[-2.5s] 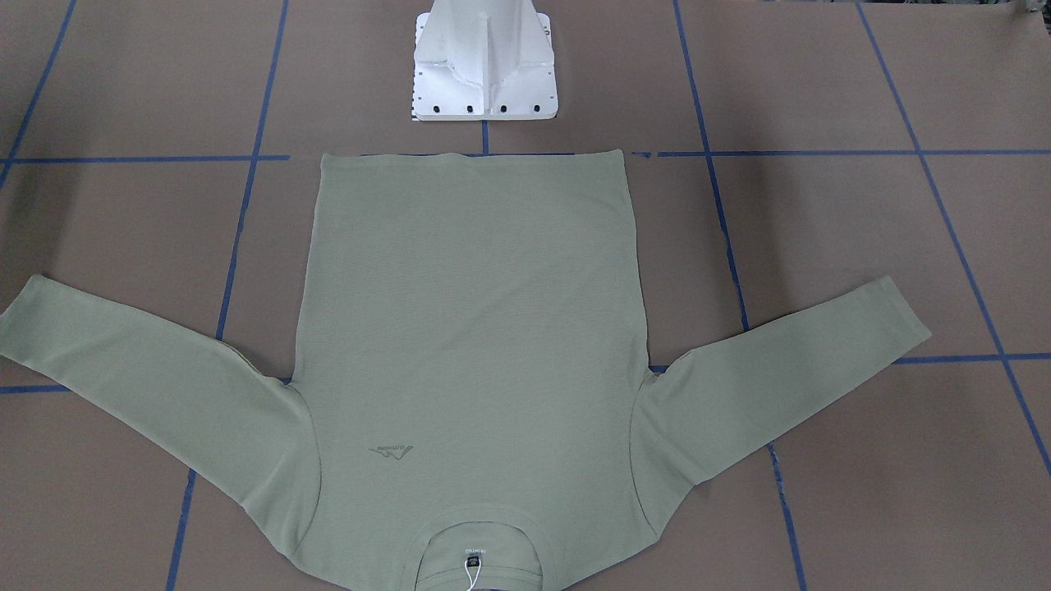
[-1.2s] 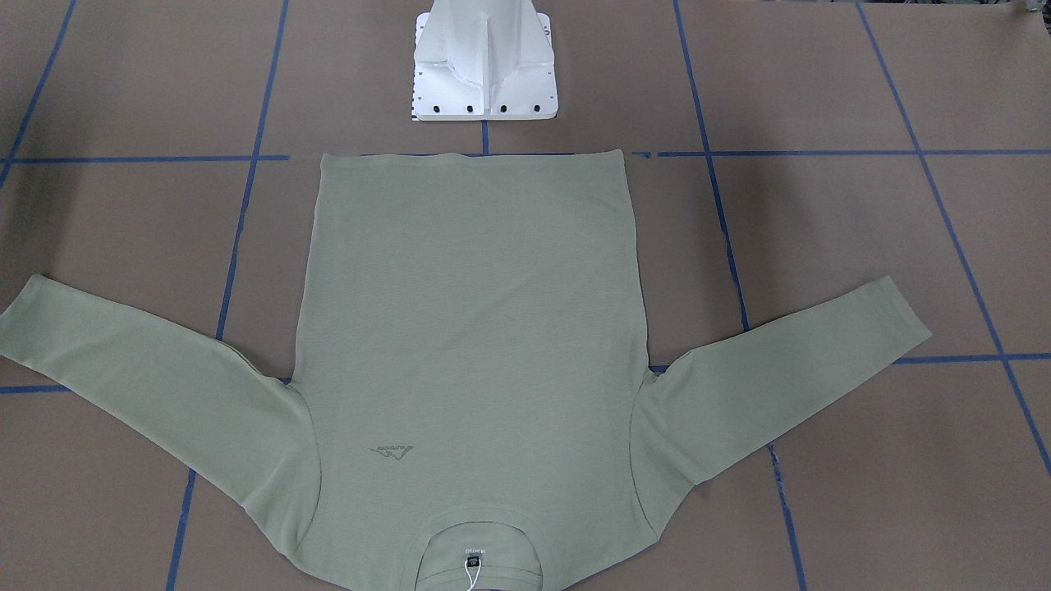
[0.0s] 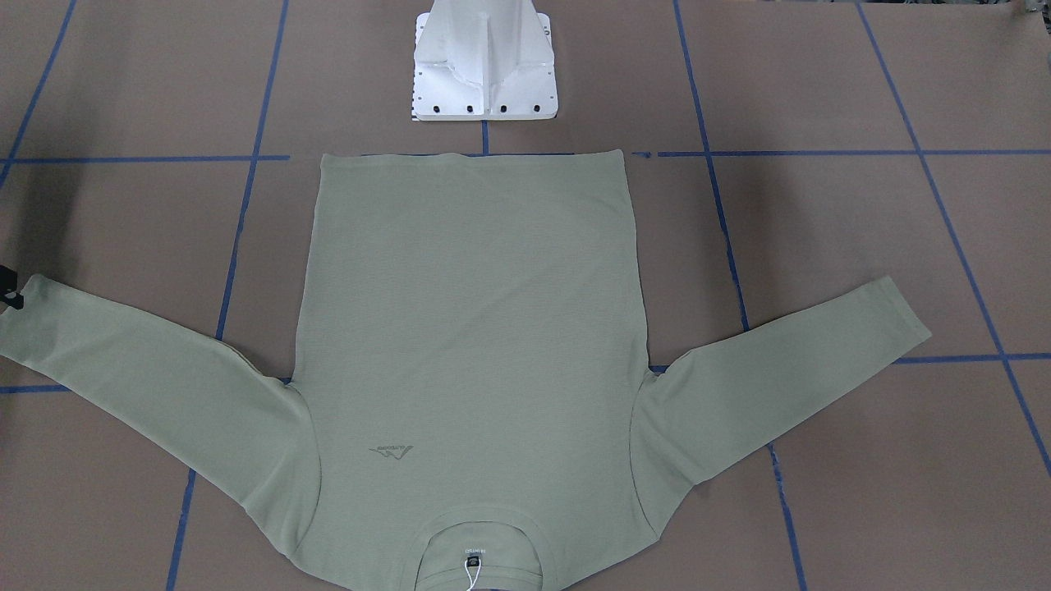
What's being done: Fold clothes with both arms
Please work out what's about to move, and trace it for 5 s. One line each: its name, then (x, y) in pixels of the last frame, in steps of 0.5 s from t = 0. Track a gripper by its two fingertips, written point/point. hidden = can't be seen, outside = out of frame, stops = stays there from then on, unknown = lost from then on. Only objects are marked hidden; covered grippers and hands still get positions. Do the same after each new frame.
green long-sleeved shirt: (468, 387) (468, 387) (468, 387) (468, 387) (468, 388) (468, 389) (477, 389) (495, 390) (510, 389) stops
robot's right gripper: (22, 304)/outside (39, 301)/outside (42, 300)/outside (38, 303)/outside (36, 306)/(7, 315) (32, 315)/(30, 316) (62, 324)/(60, 324) (234, 346)/(232, 347) (451, 335)/(449, 336) (569, 311)/(567, 312) (588, 301)/(586, 302)

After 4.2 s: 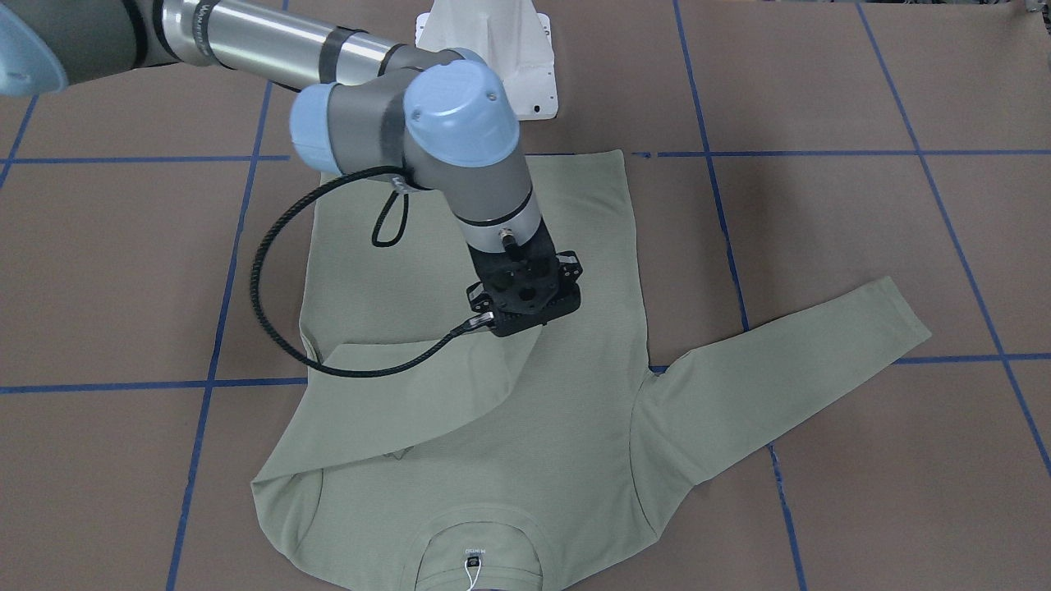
robot's left gripper: outside outside outside outside outside/(1010, 279) (970, 293)/(919, 295) (930, 292)/(885, 302) (926, 295)/(881, 307) (927, 296)/(883, 308) (922, 297)/(877, 309) (911, 302)/(879, 310)
robot's right gripper: (532, 323)/(530, 323) (577, 305)/(575, 306) (620, 285)/(611, 289) (663, 258)/(615, 275) (623, 258)/(563, 269) (470, 277)/(405, 281) (331, 305)/(262, 315) (302, 308)/(233, 321) stops

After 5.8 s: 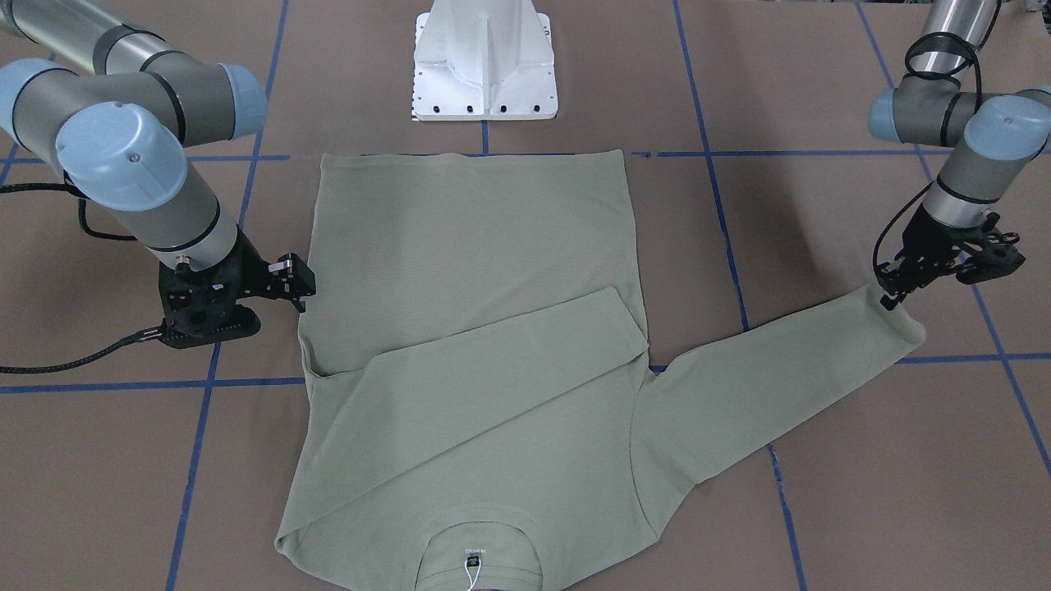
green long-sleeved shirt: (519, 387) (507, 388) (495, 389) (485, 389) (479, 387) (474, 385) stops
robot's left gripper: (886, 307)/(885, 308) (862, 323)/(861, 324) (797, 367)/(796, 367) (645, 355)/(644, 355) (443, 298)/(442, 298) (390, 310)/(388, 310) (323, 281)/(321, 281) (362, 277)/(328, 280) (388, 269)/(326, 273) (459, 287)/(399, 295) (574, 383)/(512, 397)
robot's right gripper: (300, 307)/(231, 319) (260, 288)/(190, 300) (206, 281)/(137, 289) (169, 274)/(99, 282) (163, 274)/(93, 282) (163, 274)/(93, 282) (165, 275)/(95, 283) (171, 272)/(102, 280) (174, 270)/(104, 278) (199, 252)/(130, 261) (213, 245)/(145, 255)

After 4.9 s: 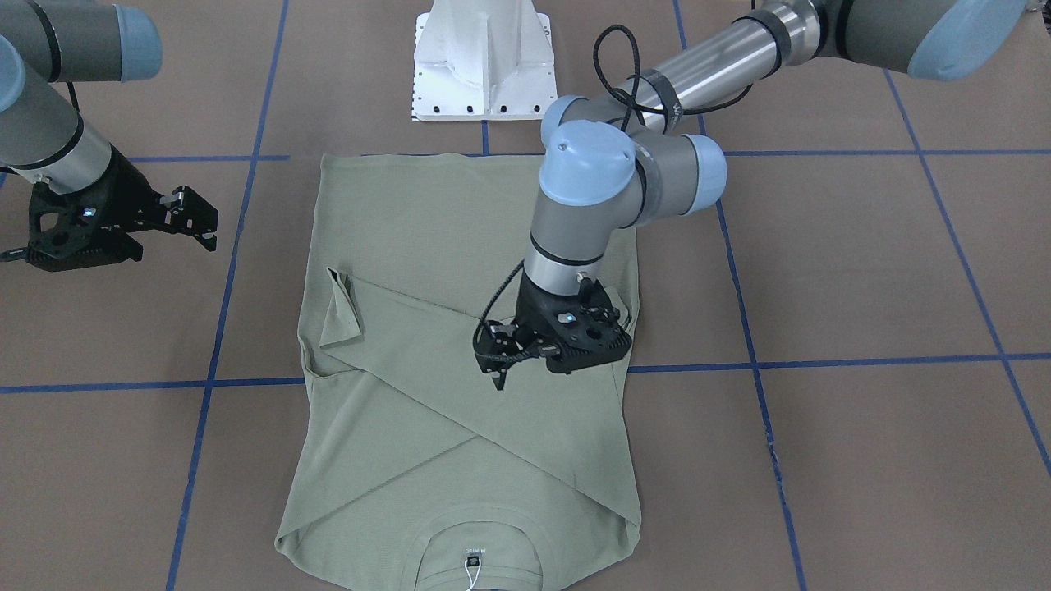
green long-sleeved shirt: (466, 382) (466, 382) (466, 382) (466, 382) (466, 382) (466, 382) (475, 386) (491, 393) (502, 398) (510, 401) (512, 402)
robot's left gripper: (557, 367)/(494, 380) (665, 472)/(604, 491) (677, 504)/(622, 521) (666, 516)/(625, 529) (653, 521)/(618, 530) (635, 527)/(629, 529) (635, 529)/(634, 529) (688, 549)/(687, 549) (738, 558)/(738, 558) (768, 566)/(747, 573) (778, 516)/(714, 527)

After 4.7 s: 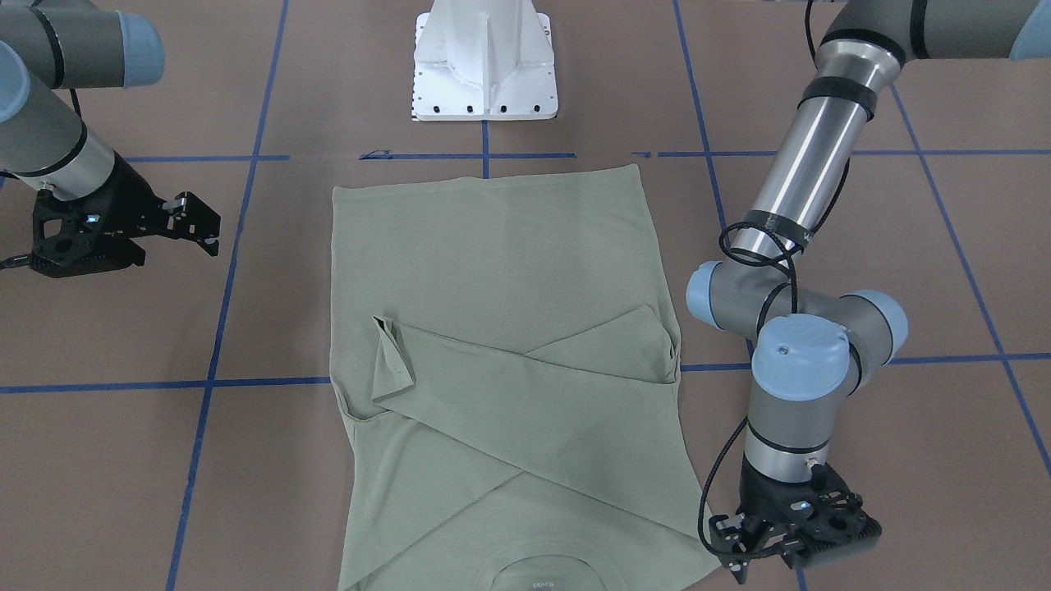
robot's left gripper: (781, 563)/(739, 575) (772, 480)/(710, 487) (775, 349)/(719, 349) (722, 248)/(668, 246) (714, 237)/(660, 234) (714, 237)/(661, 235) (716, 238)/(662, 236) (716, 239)/(662, 237) (715, 240)/(661, 238) (705, 237)/(652, 235) (644, 192)/(598, 195)
robot's right gripper: (215, 250)/(148, 259) (223, 234)/(157, 242) (281, 205)/(224, 213) (347, 170)/(295, 177) (365, 178)/(315, 185) (365, 190)/(315, 196) (370, 197)/(324, 201) (366, 198)/(328, 202) (353, 200)/(346, 201) (355, 195)/(352, 195) (360, 181)/(358, 181)

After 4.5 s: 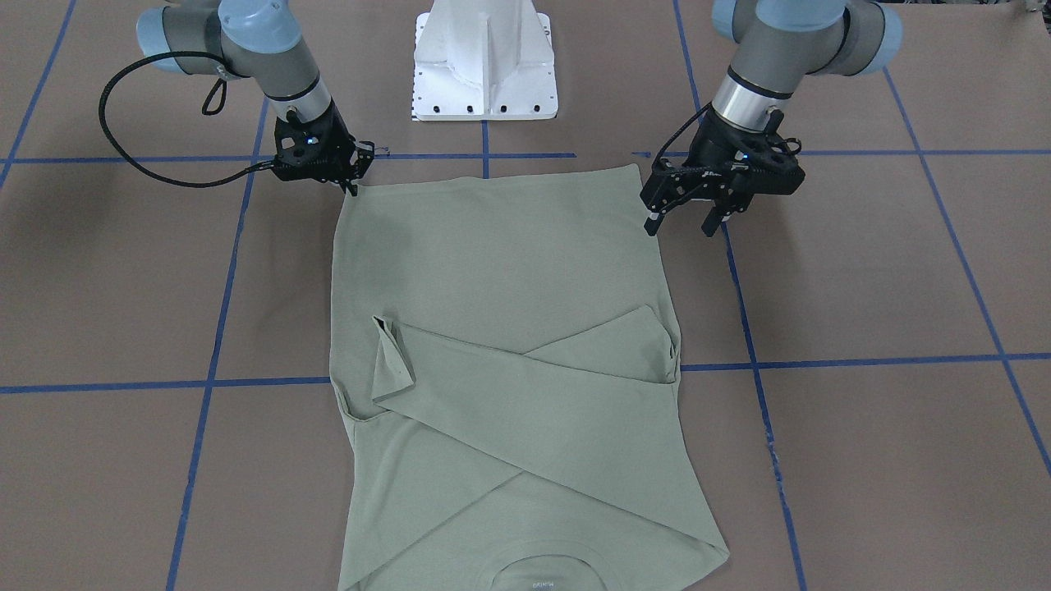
green long-sleeved shirt: (512, 402) (512, 402) (512, 401) (512, 401) (512, 401) (512, 401) (512, 400) (512, 399) (505, 375) (493, 335) (481, 296)
robot's left gripper: (703, 235)/(650, 234) (643, 189)/(597, 193) (637, 166)/(594, 177) (646, 168)/(605, 182) (647, 171)/(610, 183) (635, 176)/(616, 182) (623, 178)/(621, 179) (627, 168)/(625, 168) (620, 141)/(617, 142) (601, 89)/(598, 89) (606, 62)/(603, 62)
robot's right gripper: (355, 194)/(353, 194) (360, 181)/(358, 181) (359, 181)/(357, 181) (359, 182)/(357, 182) (359, 182)/(357, 182) (359, 182)/(356, 183) (358, 182)/(356, 183) (352, 180)/(350, 180) (332, 152)/(330, 153) (322, 88)/(320, 89) (314, 60)/(312, 61)

